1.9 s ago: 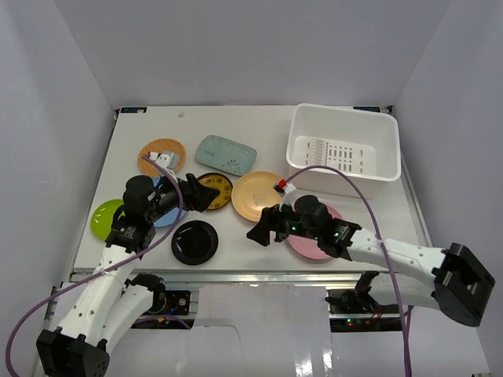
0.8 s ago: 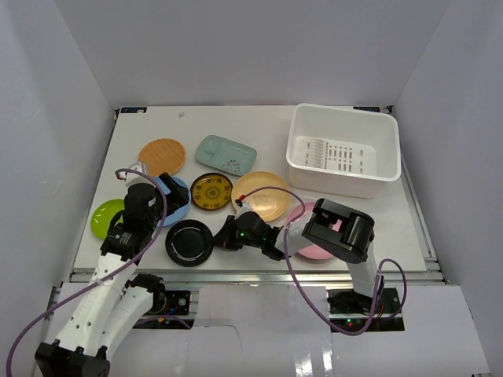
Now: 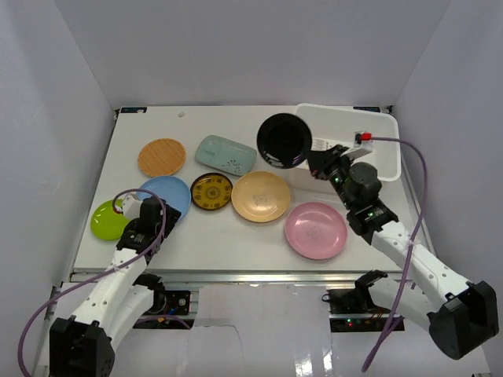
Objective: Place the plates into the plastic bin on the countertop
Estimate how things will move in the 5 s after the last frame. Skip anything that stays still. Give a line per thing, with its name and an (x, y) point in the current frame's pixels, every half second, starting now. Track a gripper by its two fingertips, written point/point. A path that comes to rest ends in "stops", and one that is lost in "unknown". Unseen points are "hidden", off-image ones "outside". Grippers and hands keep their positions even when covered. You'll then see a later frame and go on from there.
black plate: (284, 141) (330, 143) (342, 155) (343, 158) (343, 158) (343, 158) (343, 158) hidden hidden hidden hidden
blue plate: (163, 201) (163, 201) (171, 194) (172, 186) (228, 133) (309, 119) (346, 137) (337, 154) (334, 157) hidden hidden
pink plate: (315, 230) (315, 230) (318, 231) (318, 232) (318, 232) (318, 232) (318, 232) (318, 232) (320, 214) (322, 171) (331, 154)
yellow patterned plate with brown rim: (211, 192) (211, 192) (222, 192) stops
robot's left gripper: (164, 228)/(175, 211) (162, 232)/(171, 213) (164, 221)/(165, 220) (161, 218)/(161, 218) (184, 149)/(184, 149) (279, 128)/(279, 128) (318, 141)/(318, 141) (308, 141)/(329, 138) (235, 157)/(256, 156) (218, 204)/(236, 199) (228, 209)/(243, 204)
robot's right gripper: (307, 150)/(307, 150) (358, 146)/(359, 146) (350, 147)/(366, 158) (349, 142)/(366, 151) (341, 171)/(352, 176) (345, 200)/(363, 212) (344, 215)/(362, 227) (341, 227)/(350, 232) (348, 224)/(348, 224) (348, 181)/(348, 181) (359, 138)/(374, 147)

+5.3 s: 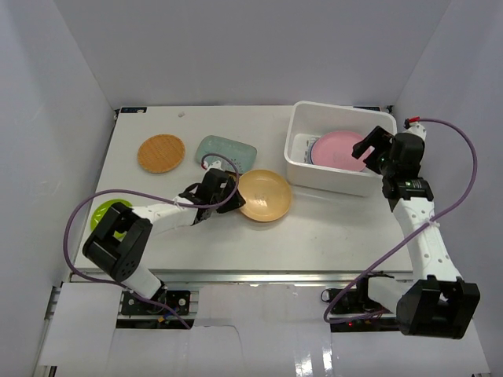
pale orange plate: (263, 196) (278, 161) (293, 121) (328, 144) (335, 151) (335, 152) (335, 152) (334, 151) (334, 150) (334, 150) (330, 152)
yellow patterned plate with brown rim: (223, 190) (223, 190) (223, 190) (223, 190) (223, 190) (223, 190) (223, 190) (221, 196) (230, 191) (265, 139) (311, 140)
woven wicker plate: (161, 153) (161, 153) (161, 153) (161, 153) (161, 153) (161, 153) (161, 153) (161, 153) (162, 153) (162, 147) (165, 112)
robot's left gripper: (236, 204)/(244, 202) (230, 200)/(230, 200) (250, 120)/(250, 120) (297, 139)/(313, 136) (231, 126)/(251, 119) (155, 176)/(166, 159) (154, 187)/(162, 169) (156, 183)/(163, 166) (159, 170)/(160, 167) (154, 161)/(154, 161) (156, 132)/(156, 132)
robot's right gripper: (356, 145)/(376, 158) (352, 150)/(372, 161) (365, 162)/(371, 165) (354, 170)/(361, 172) (298, 187)/(307, 187) (245, 206)/(261, 207) (243, 192)/(251, 197) (237, 190)/(237, 191) (242, 219)/(242, 219) (307, 127)/(307, 127) (329, 141)/(329, 141)

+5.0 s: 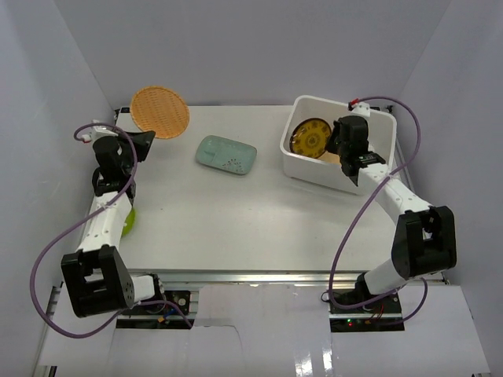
pale orange plate: (330, 152) (324, 161) stops
yellow patterned plate with brown rim: (311, 138) (307, 157) (326, 166) (325, 167) hidden hidden hidden hidden hidden hidden hidden
woven wicker plate: (160, 112) (226, 104) (298, 123) (323, 138) (322, 155) stops
lime green plate: (112, 219) (112, 219) (112, 219) (112, 219) (112, 219) (112, 219) (112, 219) (116, 213) (124, 201) (137, 168) (226, 119)
white plastic bin: (338, 145) (335, 156) stops
robot's left gripper: (154, 133)/(154, 133) (210, 124)/(210, 124) (278, 137)/(278, 137) (304, 148)/(313, 145) (282, 119)/(304, 117) (156, 157)/(178, 142) (124, 216)/(133, 191) (124, 241)/(125, 217) (125, 222)/(125, 222) (133, 190)/(133, 190) (216, 134)/(216, 134)
robot's right gripper: (330, 138)/(330, 138) (328, 156)/(328, 156) (338, 152)/(360, 161) (353, 146)/(376, 156) (297, 165)/(316, 166) (223, 199)/(241, 193) (232, 189)/(250, 180) (234, 196)/(251, 184) (230, 201)/(247, 189) (242, 190)/(260, 181) (317, 148)/(337, 151)

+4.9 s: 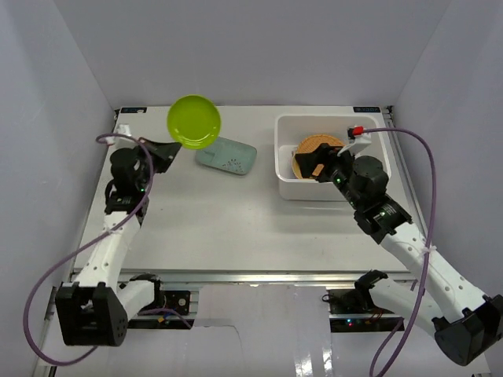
lime green plate: (193, 122) (309, 113) (324, 151) (318, 153) stops
teal rectangular plate: (226, 155) (226, 155) (226, 155) (226, 155) (226, 155) (226, 155) (218, 159) (211, 134) (270, 118) (313, 135) (324, 146)
robot's left gripper: (181, 144)/(181, 144) (285, 123)/(285, 123) (300, 149)/(315, 148) (212, 140)/(223, 131) (202, 176)/(212, 164) (207, 167)/(212, 159) (204, 160)/(204, 160) (186, 137)/(186, 137) (241, 105)/(241, 105) (297, 125)/(297, 125) (306, 138)/(306, 138)
robot's right gripper: (296, 155)/(316, 154) (345, 153)/(364, 160) (347, 156)/(367, 164) (333, 161)/(351, 165) (329, 160)/(347, 162) (321, 163)/(339, 164) (318, 165)/(335, 165) (318, 165)/(336, 165) (328, 156)/(347, 157) (338, 148)/(358, 149) (335, 153)/(355, 154)

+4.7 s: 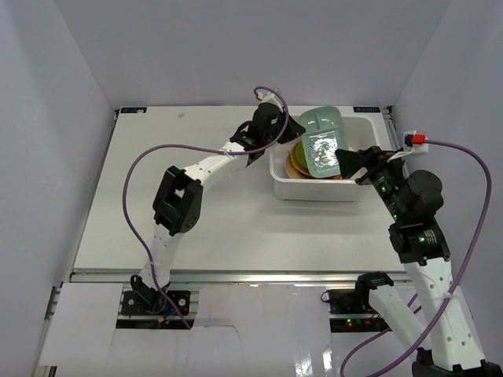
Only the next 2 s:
teal rectangular plate: (324, 141) (324, 148) (324, 154) (325, 159) (325, 159)
robot's left gripper: (304, 129)/(304, 129) (305, 139)/(305, 139) (301, 140)/(311, 136) (295, 126)/(316, 123) (222, 90)/(248, 95)
robot's right gripper: (338, 149)/(358, 150) (334, 155)/(353, 156) (332, 158)/(352, 160) (335, 156)/(358, 159) (344, 148)/(367, 151)

